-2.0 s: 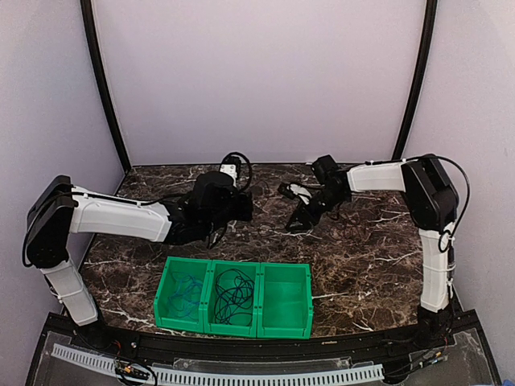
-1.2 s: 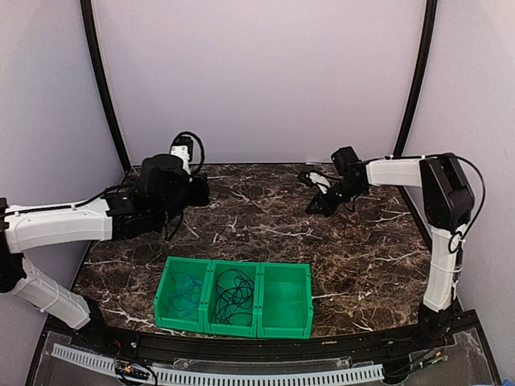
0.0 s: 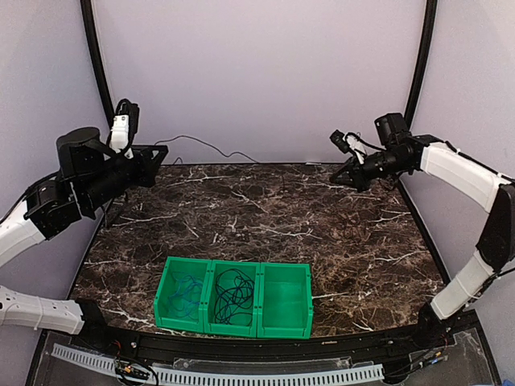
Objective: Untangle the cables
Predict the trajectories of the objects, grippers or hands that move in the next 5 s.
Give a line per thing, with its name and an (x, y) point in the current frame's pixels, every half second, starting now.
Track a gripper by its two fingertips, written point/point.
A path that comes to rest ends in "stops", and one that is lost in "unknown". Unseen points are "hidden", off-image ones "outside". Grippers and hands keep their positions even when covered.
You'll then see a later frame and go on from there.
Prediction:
thin black cable: (245, 163) (256, 214) (273, 257) (280, 280) (285, 285) (281, 289) stops
robot's left gripper: (167, 150)/(167, 150) (211, 168)/(212, 169) (243, 213)/(243, 214) (279, 252)/(279, 252) (293, 270)/(293, 270) (272, 272)/(273, 273) (281, 281)/(287, 284) (279, 259)/(293, 268) (288, 275)/(298, 285) (283, 282)/(291, 293) (283, 249)/(296, 261)
robot's right gripper: (331, 181)/(331, 180) (308, 255)/(307, 254) (317, 266)/(315, 252) (340, 230)/(343, 221) (344, 226)/(349, 218) (343, 227)/(348, 218) (342, 238)/(343, 228) (334, 251)/(334, 239) (343, 231)/(348, 222) (355, 225)/(363, 219) (354, 230)/(361, 226)

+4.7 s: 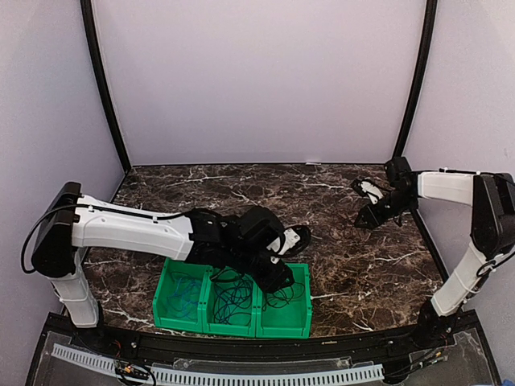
thin black cable: (348, 229) (346, 226) (345, 224) (342, 222) (339, 221) (338, 220) (332, 218) (336, 212) (336, 211) (328, 210) (312, 203)
robot's left gripper: (281, 271)/(292, 283) (287, 235)/(301, 245) (312, 213)/(328, 222) (310, 203)/(328, 207) (317, 211)/(330, 214) (317, 214)/(317, 214) (295, 210)/(305, 211) (310, 178)/(324, 183) (318, 191)/(328, 197) (304, 179)/(313, 181) (262, 172)/(270, 172)
robot's right gripper: (355, 225)/(363, 219) (356, 232)/(357, 232) (354, 210)/(354, 210) (346, 217)/(347, 216) (348, 206)/(348, 206) (350, 203)/(350, 202) (352, 197)/(352, 197) (351, 198)/(351, 198) (347, 199)/(347, 199) (344, 208)/(344, 207) (354, 192)/(354, 192)

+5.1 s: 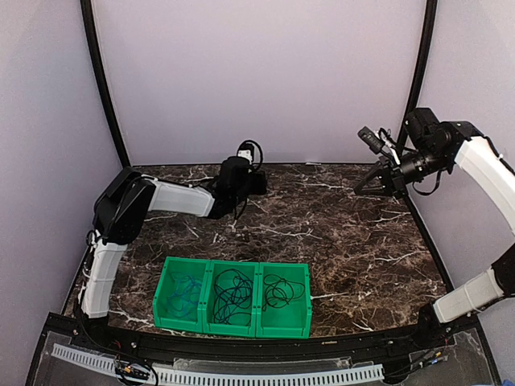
thin black cable: (307, 201) (293, 185) (279, 183) (263, 195) (257, 224) (254, 244) (254, 257) (261, 264) (274, 272) (286, 281) (285, 287)
robot's left gripper: (260, 175)/(264, 175) (232, 169)/(233, 169) (222, 153)/(222, 153) (242, 146)/(242, 147) (243, 183)/(243, 183) (231, 191)/(231, 191) (236, 218)/(237, 218) (239, 221)/(240, 221) (286, 239)/(286, 239) (306, 261)/(306, 261) (293, 260)/(293, 260)
robot's right gripper: (356, 191)/(356, 190) (366, 176)/(367, 175) (364, 184)/(364, 183) (327, 226)/(327, 225) (304, 272)/(304, 271) (295, 278)/(295, 278) (288, 285)/(288, 282) (300, 275)/(300, 260) (327, 247)/(330, 235) (326, 250)/(330, 239) (321, 270)/(318, 253)

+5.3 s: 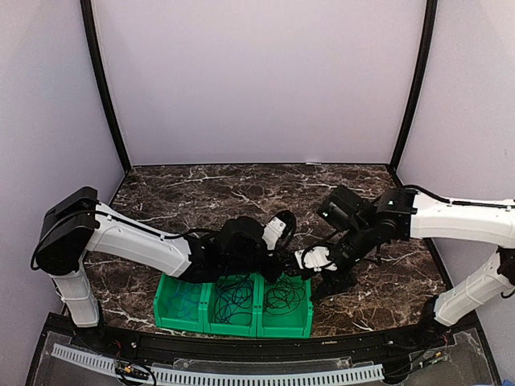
robot's left gripper: (294, 256)/(295, 257) (293, 265)/(294, 267) (284, 261)/(286, 262) (247, 209)/(251, 211) (249, 229)/(257, 232) (257, 239)/(265, 242) (271, 235)/(280, 238) (293, 256)/(305, 257) (293, 267)/(303, 267) (294, 269)/(301, 269) (297, 274)/(298, 274)
robot's right gripper: (312, 300)/(304, 279) (297, 303)/(290, 280) (290, 297)/(290, 295) (292, 301)/(291, 300) (300, 306)/(293, 287) (315, 277)/(310, 257) (319, 246)/(321, 233) stops

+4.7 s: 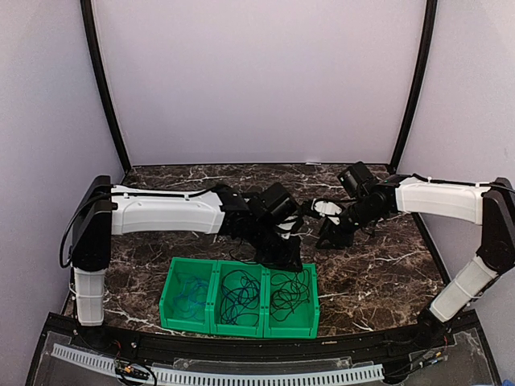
thin black cable: (291, 289) (291, 292) (289, 297) (289, 292) (289, 287) (288, 285) (288, 286) (290, 289) (290, 298) stops
robot's left gripper: (295, 271)/(301, 271) (296, 279)/(296, 279) (282, 293)/(283, 293) (286, 285)/(286, 285) (289, 244)/(289, 245) (278, 228)/(278, 228) (279, 226)/(280, 226) (295, 261)/(295, 262) (285, 289)/(285, 289) (287, 284)/(296, 290) (285, 267)/(298, 275)
robot's right gripper: (317, 247)/(320, 235) (317, 247)/(320, 235) (317, 247)/(320, 235) (317, 249)/(321, 237) (317, 249)/(321, 238) (308, 257)/(309, 242) (289, 255)/(284, 239) (329, 258)/(326, 241) (338, 250)/(341, 240) (332, 241)/(337, 235) (332, 235)/(332, 234)

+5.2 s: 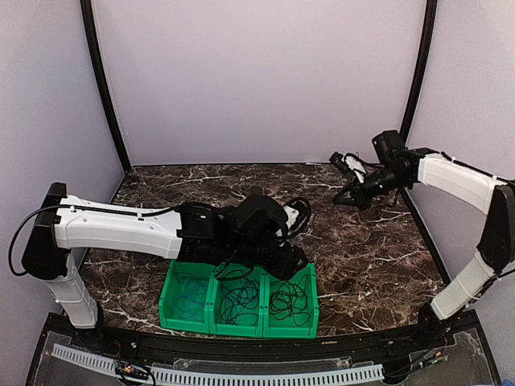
thin black cable: (330, 228) (328, 219) (328, 217) (325, 213) (329, 203) (339, 190) (357, 172) (366, 164) (344, 179) (333, 180) (336, 159)
robot's left gripper: (288, 252)/(305, 262) (295, 210)/(312, 215) (312, 199)/(327, 201) (325, 211)/(327, 211) (302, 238)/(303, 238) (290, 234)/(292, 235) (269, 246)/(272, 247) (254, 234)/(265, 238) (305, 197)/(329, 212) (327, 192)/(342, 202) (332, 211)/(333, 211)
robot's right gripper: (334, 202)/(334, 201) (338, 184)/(338, 184) (333, 186)/(333, 186) (332, 183)/(333, 182) (346, 155)/(346, 155) (366, 135)/(367, 134) (375, 123)/(376, 123) (374, 120)/(375, 120) (348, 134)/(348, 134) (330, 130)/(330, 130) (354, 66)/(355, 66)

